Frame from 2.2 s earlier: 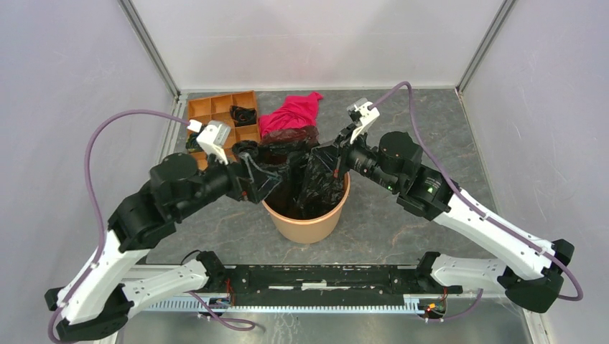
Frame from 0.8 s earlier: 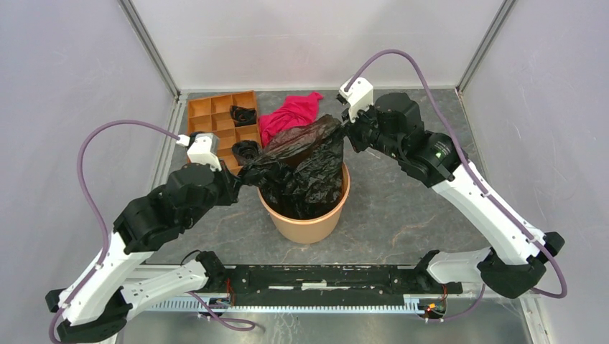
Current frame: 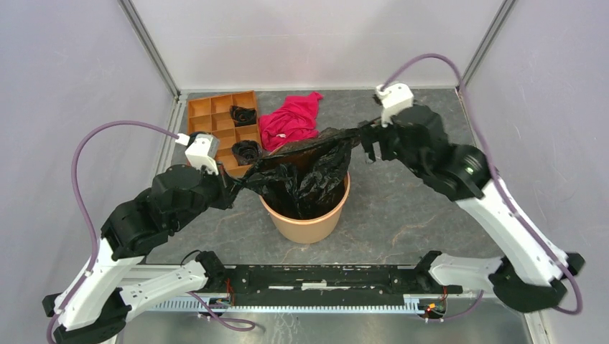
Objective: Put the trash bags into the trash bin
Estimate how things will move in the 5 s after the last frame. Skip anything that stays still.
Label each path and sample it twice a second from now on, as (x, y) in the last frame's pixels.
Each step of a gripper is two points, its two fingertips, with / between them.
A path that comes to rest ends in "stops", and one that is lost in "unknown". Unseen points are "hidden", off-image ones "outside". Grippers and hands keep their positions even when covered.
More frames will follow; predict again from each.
robot's left gripper: (243, 182)/(243, 182) (246, 184)/(246, 184) (246, 185)/(246, 185) (246, 186)/(246, 186) (245, 187)/(245, 187) (246, 187)/(246, 187) (245, 192)/(245, 192) (248, 209)/(248, 209) stops
robot's right gripper: (364, 140)/(395, 127) (318, 180)/(335, 171) (306, 178)/(317, 173) (317, 165)/(317, 165) (308, 173)/(322, 165) (306, 176)/(318, 170) (332, 176)/(332, 176) (333, 205)/(341, 197) (297, 188)/(315, 177) (308, 182)/(309, 182) (338, 190)/(338, 190)

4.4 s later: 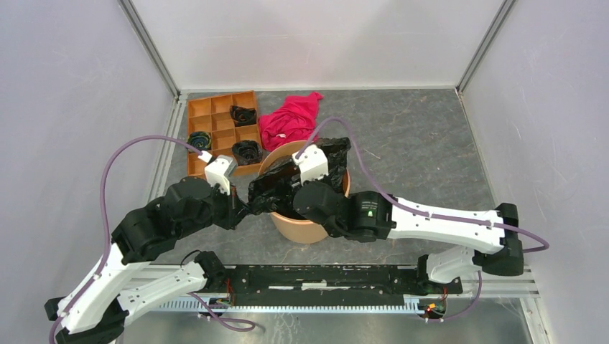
black trash bag: (302, 179) (305, 178) (306, 186) (306, 192) (309, 188) (310, 188) (312, 186) (311, 184) (305, 180) stops
robot's left gripper: (251, 208)/(251, 208) (250, 209)/(250, 209) (249, 213)/(249, 213) (245, 212)/(245, 212) (241, 208)/(250, 208) (222, 190)/(247, 196) (287, 165)/(310, 180) (291, 159)/(299, 164) (276, 143)/(276, 143) (267, 140)/(267, 140) (265, 159)/(265, 159)
robot's right gripper: (303, 184)/(309, 181) (334, 189)/(334, 189) (354, 214)/(354, 214) (369, 200)/(369, 200) (366, 194)/(380, 187) (355, 188)/(381, 168) (351, 156)/(373, 138) (352, 144)/(354, 142) (349, 142)/(349, 142) (347, 141)/(347, 141) (343, 152)/(343, 152)

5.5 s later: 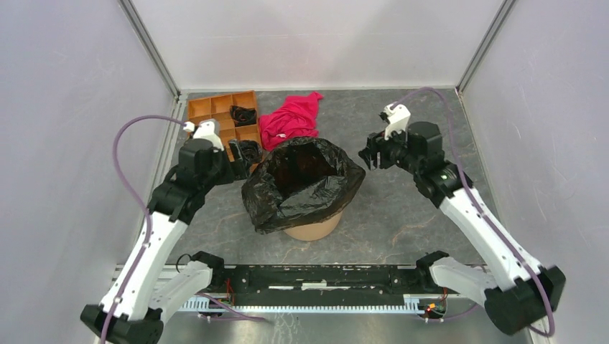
robot's left gripper: (226, 167)/(249, 163) (219, 191)/(241, 185) (243, 216)/(259, 212) (260, 223)/(266, 220) (265, 223)/(265, 223) (255, 227)/(261, 223) (244, 229)/(259, 220) (233, 232)/(250, 222) (244, 227)/(256, 221) (242, 225)/(254, 221) (266, 224)/(270, 223)
robot's right gripper: (360, 152)/(376, 144) (367, 172)/(383, 161) (358, 184)/(364, 171) (355, 182)/(355, 182) (357, 186)/(357, 186) (354, 207)/(364, 195) (340, 205)/(346, 198) (343, 203)/(343, 203) (344, 210)/(344, 210) stops

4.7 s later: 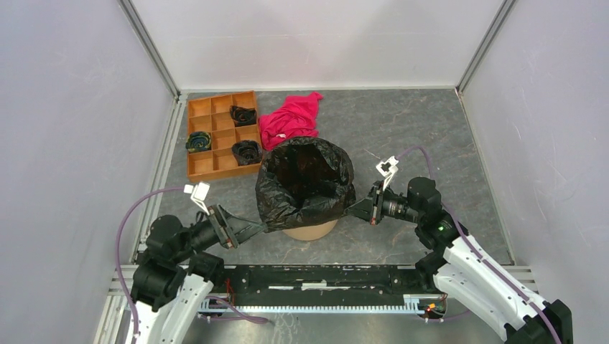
robot's left gripper: (258, 223)/(266, 223) (270, 224)/(270, 224) (269, 228)/(269, 228) (268, 225)/(268, 225) (257, 221)/(266, 213) (254, 210)/(262, 205) (248, 206)/(261, 200) (225, 198)/(246, 188) (235, 181)/(256, 172) (246, 185)/(266, 177) (237, 181)/(259, 174)
robot's right gripper: (344, 210)/(344, 210) (344, 211)/(344, 211) (343, 213)/(343, 213) (356, 210)/(363, 206) (359, 176)/(381, 168) (338, 181)/(351, 172) (341, 191)/(357, 184) (349, 143)/(376, 128) (310, 157)/(327, 135) (308, 149)/(312, 142) (321, 155)/(328, 147)

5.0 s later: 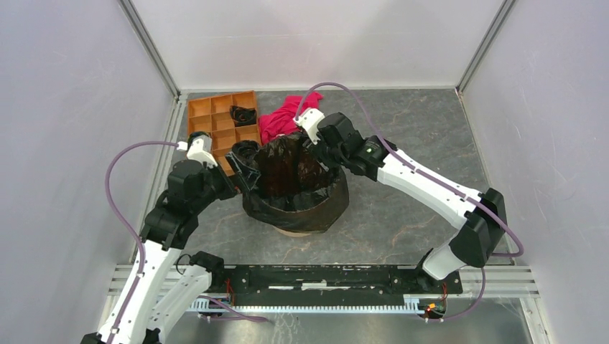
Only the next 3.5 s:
black trash bag: (296, 184) (295, 184) (296, 184) (296, 182) (261, 192) (232, 197) (226, 198) (226, 198)
tan trash bin: (297, 186) (297, 186) (297, 186) (297, 185) (261, 193) (232, 199) (227, 199) (226, 199)
robot's left gripper: (235, 179)/(257, 172) (239, 177)/(261, 171) (236, 173)/(258, 167) (210, 173)/(233, 164) (198, 162)/(221, 155) (189, 159)/(211, 154) (188, 152)/(212, 148) (197, 124)/(220, 120)
robot's right gripper: (321, 156)/(329, 147) (322, 161)/(343, 141) (326, 163)/(344, 147) (327, 155)/(331, 152) (291, 160)/(291, 160) (248, 163)/(256, 157) (259, 147)/(286, 126) (375, 151)/(409, 132)

